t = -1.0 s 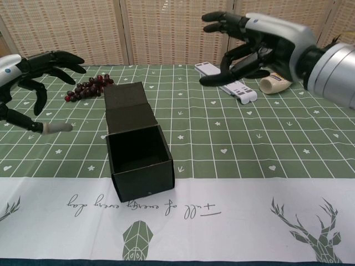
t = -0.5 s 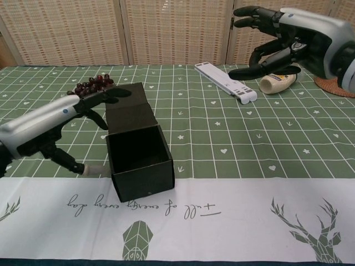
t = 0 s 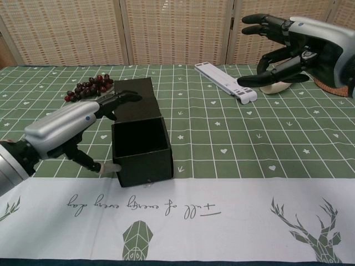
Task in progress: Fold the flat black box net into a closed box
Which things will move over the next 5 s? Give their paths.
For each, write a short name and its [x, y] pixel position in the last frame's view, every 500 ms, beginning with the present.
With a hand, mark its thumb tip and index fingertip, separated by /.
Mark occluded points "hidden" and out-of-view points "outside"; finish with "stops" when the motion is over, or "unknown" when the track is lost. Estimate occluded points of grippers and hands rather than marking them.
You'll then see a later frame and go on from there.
black cardboard box: [140, 138] [139, 134] [139, 135] [140, 134] [148, 132] [154, 130] [169, 133] [162, 150] [147, 141] [130, 138] [133, 142]
left robot hand: [120, 168]/[141, 98] [101, 167]/[115, 102] [96, 177]/[103, 123] [119, 169]/[121, 119] [128, 162]/[126, 117] [124, 164]/[130, 115] [125, 176]/[143, 113] [131, 175]/[137, 113] [123, 157]/[125, 112] [104, 154]/[110, 111] [83, 160]/[87, 107]
right robot hand: [237, 81]/[241, 32] [240, 79]/[243, 28] [241, 78]/[244, 27] [245, 82]/[247, 32] [244, 95]/[246, 49] [221, 109]/[223, 70] [187, 110]/[185, 77] [142, 97]/[147, 71] [126, 111]/[130, 87] [130, 134]/[133, 110] [140, 145]/[138, 122]

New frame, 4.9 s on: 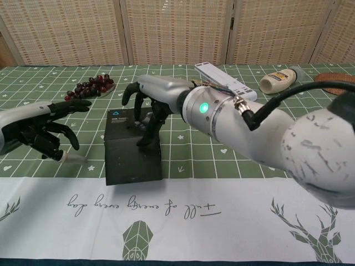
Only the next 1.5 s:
black cardboard box: [133, 143] [133, 137] [140, 141] [141, 138]
left robot hand: [87, 161]/[89, 109] [70, 153]/[79, 99] [58, 149]/[68, 91] [7, 129]/[15, 58]
right robot hand: [138, 145]/[137, 122] [148, 145]/[140, 122] [162, 137]/[157, 114] [301, 105]/[293, 80]

